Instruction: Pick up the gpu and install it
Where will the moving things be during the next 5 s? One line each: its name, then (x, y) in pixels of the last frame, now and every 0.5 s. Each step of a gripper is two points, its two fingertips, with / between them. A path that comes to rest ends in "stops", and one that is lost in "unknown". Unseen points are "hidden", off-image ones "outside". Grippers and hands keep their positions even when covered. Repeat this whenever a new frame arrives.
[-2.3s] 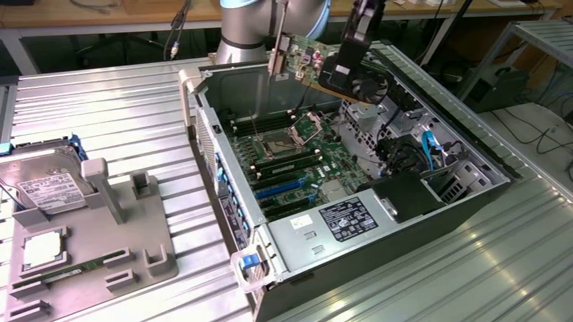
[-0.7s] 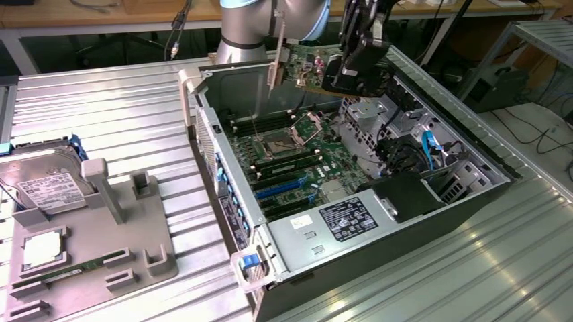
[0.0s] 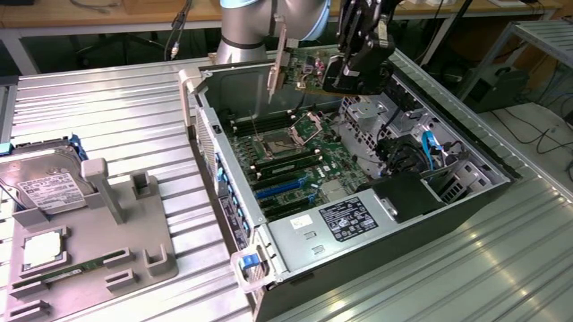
green graphics card: (329, 71) (329, 71) (330, 72) (330, 73) (330, 74) (331, 74) (331, 76) (330, 78) (329, 83) (327, 87) (324, 91)
gripper: (339, 76)/(342, 85) (338, 76)/(342, 85) (338, 76)/(342, 85) (338, 77)/(343, 85) (338, 77)/(344, 86) (338, 77)/(344, 86) (338, 78)/(344, 86) (339, 79)/(346, 87) (338, 81)/(344, 90) (334, 87)/(340, 95) (331, 91)/(337, 100)

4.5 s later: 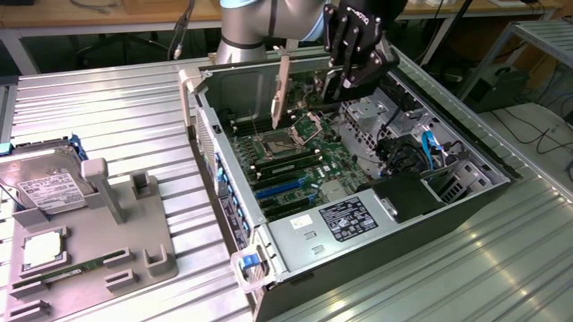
green graphics card: (327, 87) (324, 91) (321, 94) (318, 98) (314, 100) (312, 102) (309, 105) (304, 109) (300, 114) (298, 119) (295, 123)
gripper: (334, 87)/(340, 95) (331, 91)/(337, 100) (329, 96)/(335, 104) (325, 98)/(330, 107) (321, 99)/(327, 108) (321, 100)/(327, 109) (317, 105)/(322, 113) (310, 108)/(315, 117) (307, 113)/(313, 121) (305, 116)/(311, 124) (304, 119)/(309, 128)

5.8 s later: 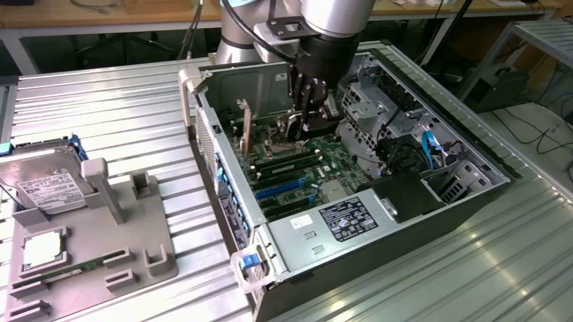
green graphics card: (290, 128) (289, 131) (289, 134) (288, 137) (288, 141) (286, 144) (286, 147) (284, 150) (283, 153) (283, 156) (282, 158)
gripper: (298, 127)/(303, 135) (296, 130)/(301, 138) (295, 133)/(300, 141) (294, 137)/(298, 145) (293, 140)/(298, 148) (292, 144)/(297, 152) (291, 146)/(296, 154) (291, 149)/(296, 157) (290, 152)/(294, 160) (290, 153)/(294, 162) (289, 156)/(293, 165)

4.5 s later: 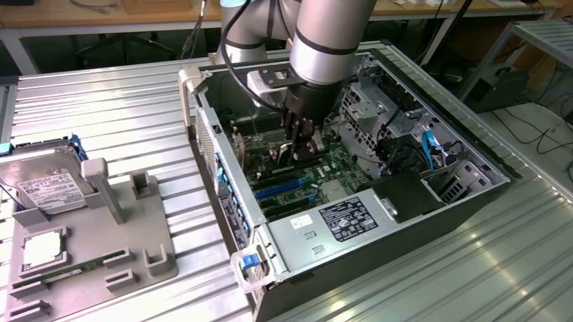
green graphics card: (283, 156) (282, 158) (281, 160) (281, 164) (281, 166) (281, 169) (281, 171) stops
gripper: (290, 153)/(294, 162) (289, 156)/(293, 165) (288, 159)/(292, 167) (289, 162)/(293, 170) (290, 164)/(294, 172) (290, 166)/(294, 174) (290, 168)/(294, 176) (290, 171)/(294, 179) stops

